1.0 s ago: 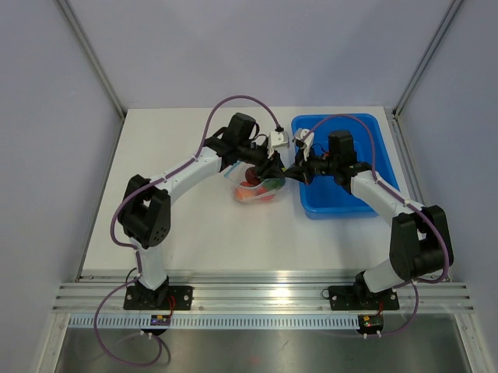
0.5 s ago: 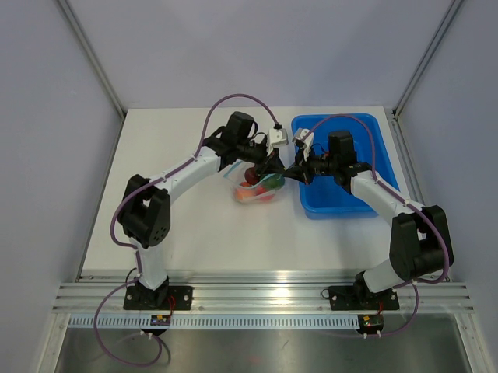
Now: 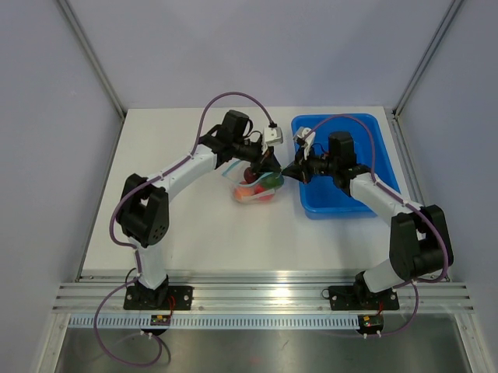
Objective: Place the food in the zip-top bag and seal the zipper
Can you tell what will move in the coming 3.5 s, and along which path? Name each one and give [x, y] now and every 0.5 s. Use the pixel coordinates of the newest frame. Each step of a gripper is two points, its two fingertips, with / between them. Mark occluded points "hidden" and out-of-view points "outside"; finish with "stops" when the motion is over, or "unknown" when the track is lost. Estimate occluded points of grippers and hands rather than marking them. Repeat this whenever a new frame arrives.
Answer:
clear zip-top bag of toy food: [254, 183] [255, 183] [258, 183] [256, 180] [249, 162] [247, 161] [251, 180] [254, 194]
robot's left gripper: [280, 170]/[280, 170] [266, 170]/[266, 170] [243, 174]/[243, 175] [226, 171]/[226, 171] [219, 161]/[219, 161] [208, 161]/[221, 172] [177, 135]/[202, 144] [166, 153]/[192, 153]
robot's right gripper: [283, 172]/[283, 172] [288, 167]/[288, 167] [290, 165]/[290, 165] [289, 160]/[289, 160] [281, 149]/[281, 149] [263, 161]/[272, 154] [302, 133]/[329, 131] [339, 165]/[368, 172]

